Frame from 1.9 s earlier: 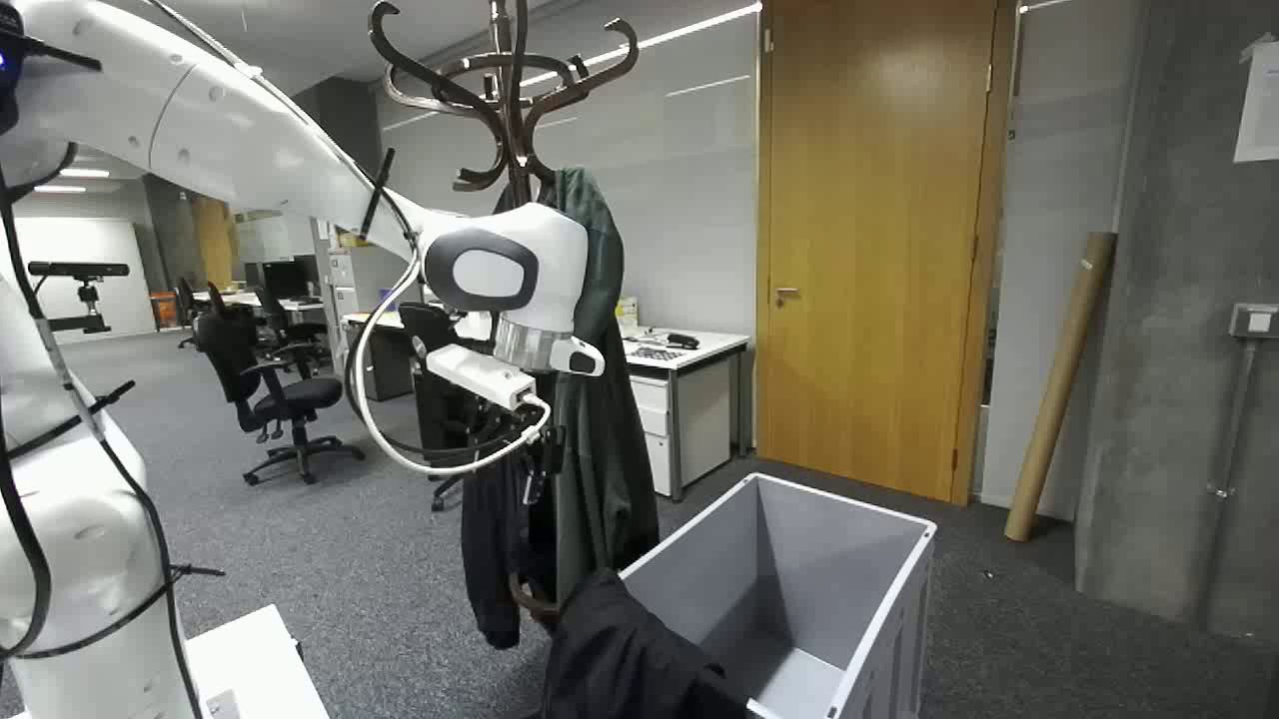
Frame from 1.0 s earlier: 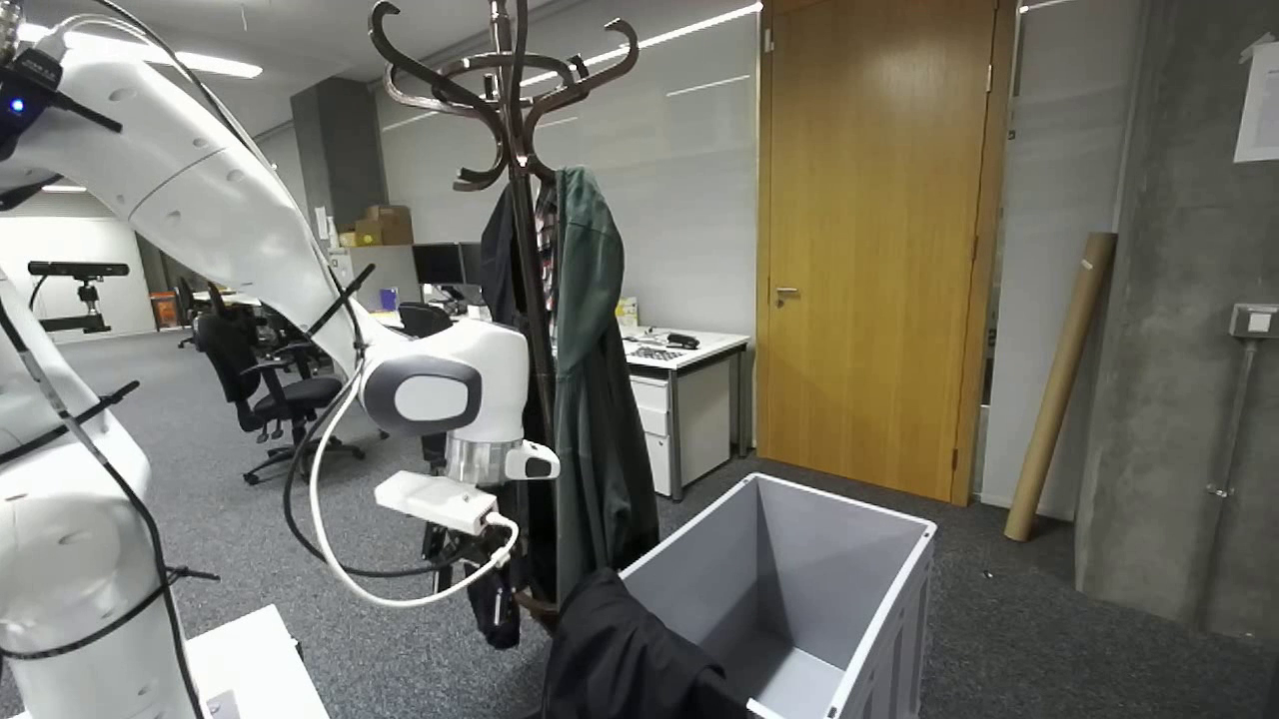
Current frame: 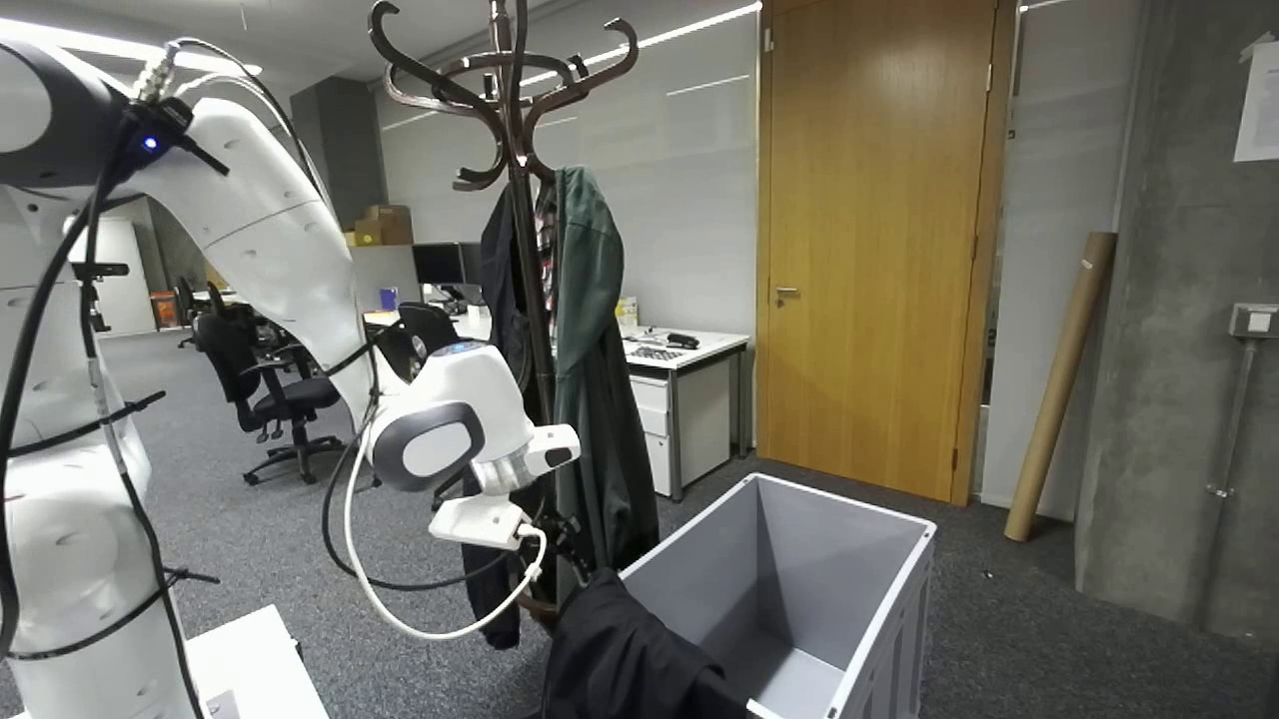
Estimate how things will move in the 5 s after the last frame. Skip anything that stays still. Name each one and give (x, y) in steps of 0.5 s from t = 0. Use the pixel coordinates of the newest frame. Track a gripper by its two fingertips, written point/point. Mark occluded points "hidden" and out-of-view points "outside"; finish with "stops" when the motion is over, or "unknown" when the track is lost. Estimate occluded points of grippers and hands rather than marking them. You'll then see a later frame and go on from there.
black jacket: (632, 667) (632, 667) (632, 667) (632, 667) (632, 667) (632, 667) (632, 667) (632, 667) (632, 666) (632, 662) (643, 640)
gripper: (586, 578)/(538, 570) (591, 589)/(544, 580) (586, 603)/(541, 592) (578, 617)/(538, 599) (584, 627)/(545, 608) (590, 633)/(552, 614) (601, 644)/(562, 625) (597, 658)/(572, 646) (590, 651)/(587, 649) (602, 616)/(599, 615) (642, 534)/(639, 534)

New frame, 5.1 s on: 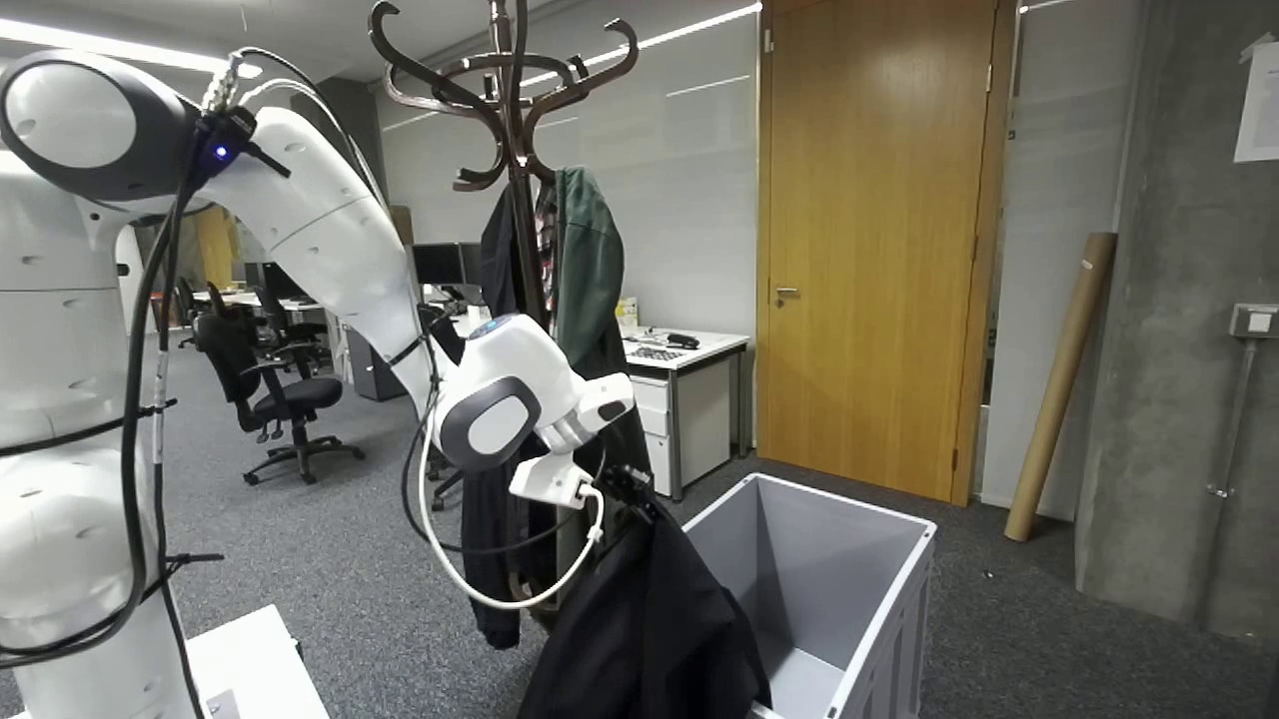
black jacket: (647, 633) (672, 611) (670, 600) (656, 623) (641, 650) (633, 665) stops
gripper: (655, 515)/(652, 515) (701, 453)/(698, 453) (690, 423)/(687, 423) (694, 432)/(673, 433) (665, 452)/(625, 452) (585, 511)/(544, 504) (561, 534)/(519, 524) (584, 539)/(550, 533) (561, 560)/(534, 555) (558, 595)/(534, 587) (577, 638)/(552, 627)

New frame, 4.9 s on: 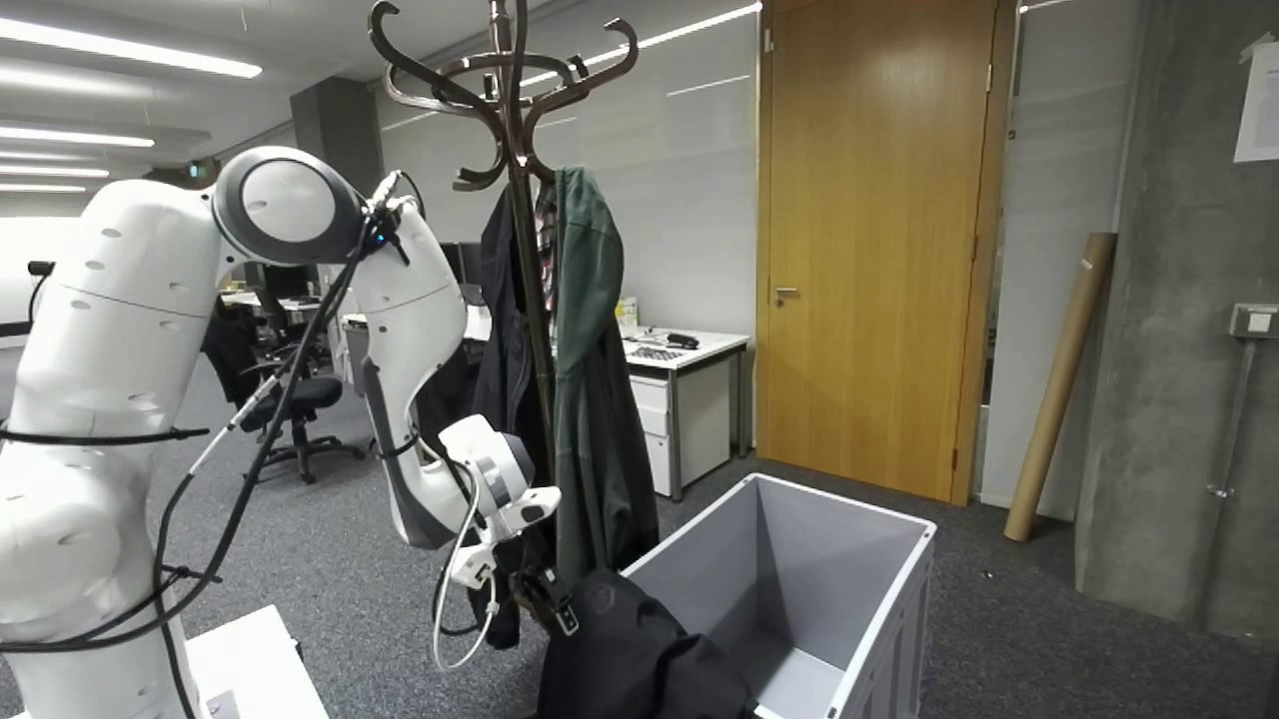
black jacket: (633, 665) (634, 665) (635, 665) (636, 663) (637, 660) (634, 648) (642, 626) (661, 603) (674, 599) (664, 638) (661, 647)
gripper: (572, 626)/(547, 616) (590, 657)/(564, 645) (595, 677)/(574, 666) (596, 666)/(590, 663) (602, 640)/(600, 639) (622, 594)/(620, 593) (650, 517)/(649, 516) (679, 474)/(677, 474) (693, 458)/(691, 458) (709, 441)/(697, 439) (701, 432)/(680, 432)

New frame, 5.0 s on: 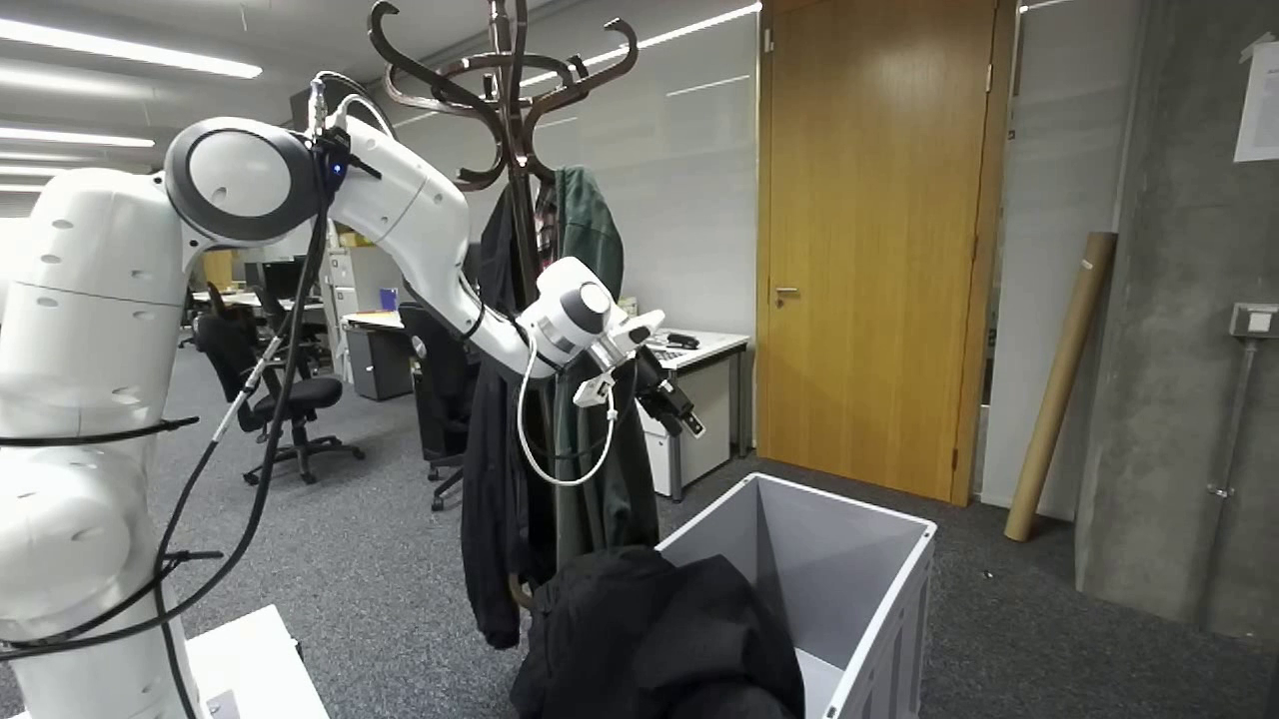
gripper: (701, 432)/(680, 432) (653, 471)/(626, 471) (598, 505)/(570, 503) (563, 559)/(535, 552) (565, 585)/(534, 578) (564, 584)/(533, 578) (579, 638)/(549, 619) (585, 690)/(550, 660) (621, 709)/(582, 677) (662, 696)/(621, 665) outside/(634, 697)

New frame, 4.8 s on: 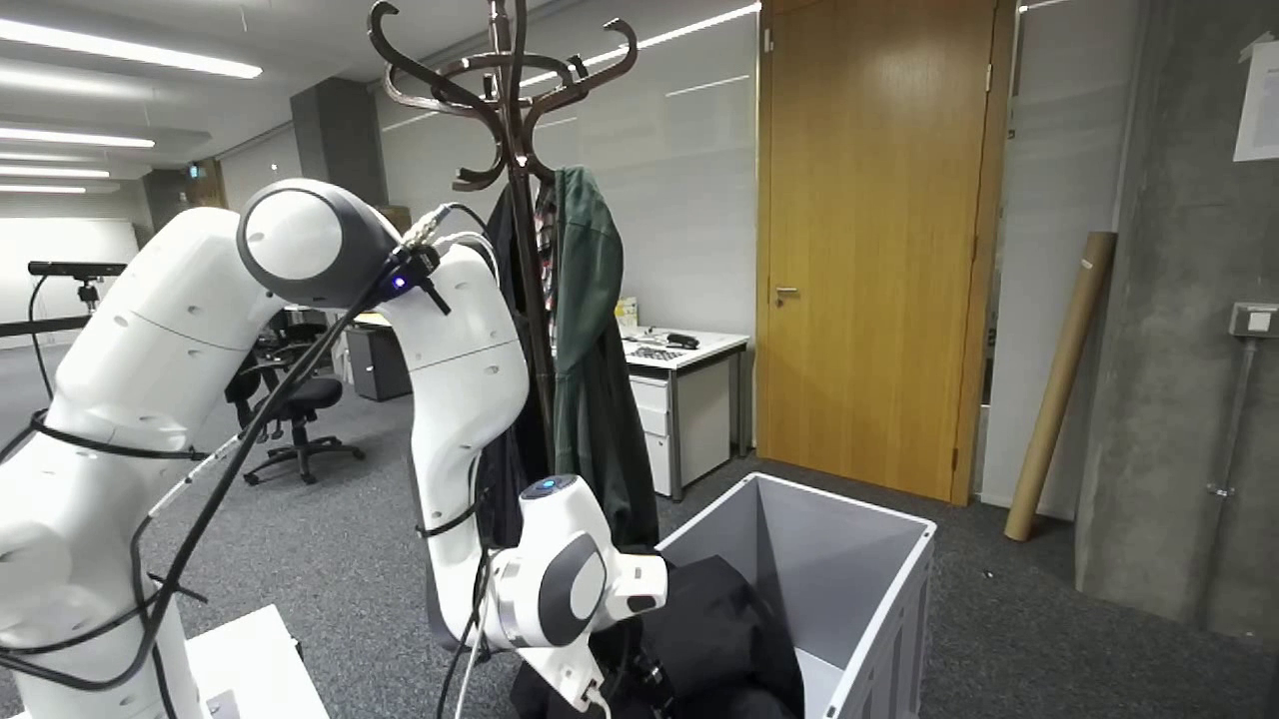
black jacket: (661, 647) (663, 647) (664, 647) (670, 641) (678, 611) (684, 619) (676, 636) (664, 653) stops
gripper: (667, 715)/(628, 685) (660, 704)/(643, 693) (657, 672)/(655, 671) (692, 598)/(691, 597) (729, 446)/(727, 446) (742, 445)/(723, 443) (735, 472)/(697, 466) (674, 574)/(638, 557) (621, 649)/(590, 621) (573, 657)/(546, 627) (571, 662)/(544, 632)

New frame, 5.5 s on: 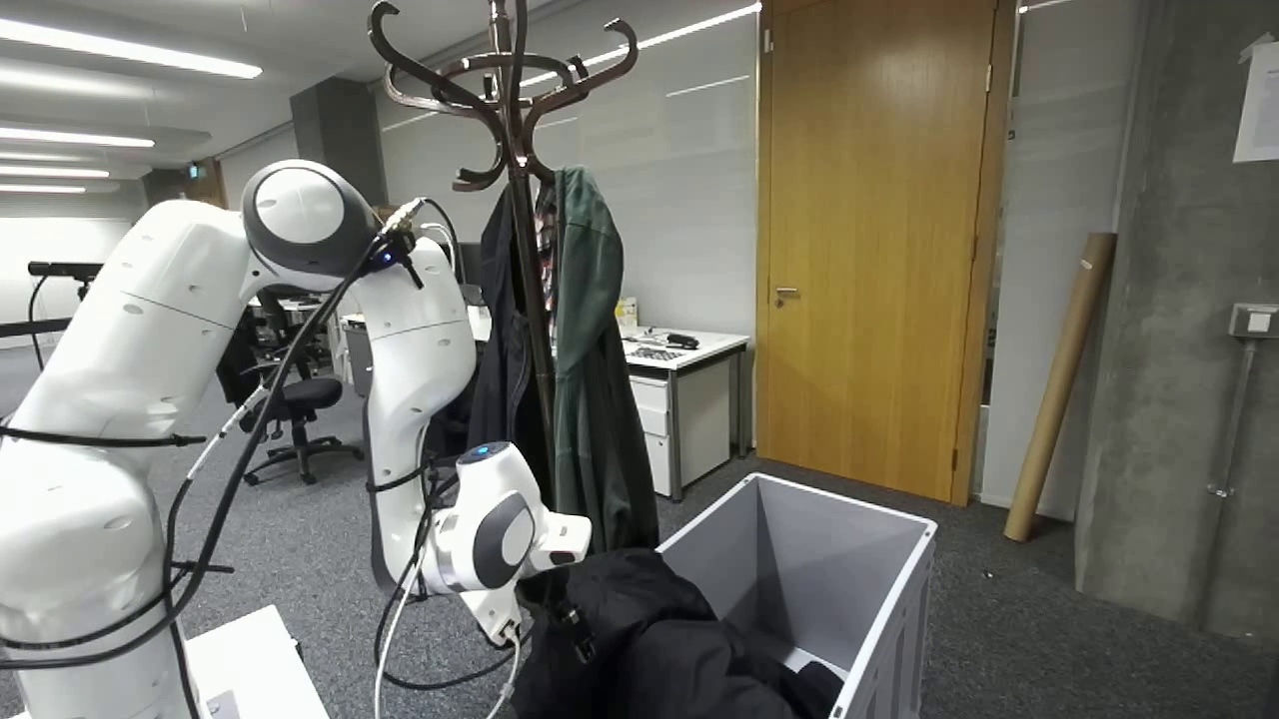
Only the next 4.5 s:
black jacket: (661, 657) (661, 657) (668, 657) (671, 657) (672, 655) (673, 642) (675, 623) (682, 620) (681, 634) (679, 643)
gripper: (588, 652)/(558, 622) (585, 659)/(555, 630) (596, 649)/(578, 634) (592, 639)/(590, 638) (602, 620)/(600, 619) (639, 562)/(637, 561) (687, 495)/(685, 494) (721, 494)/(719, 493) (739, 506)/(729, 498) (719, 505)/(699, 497)

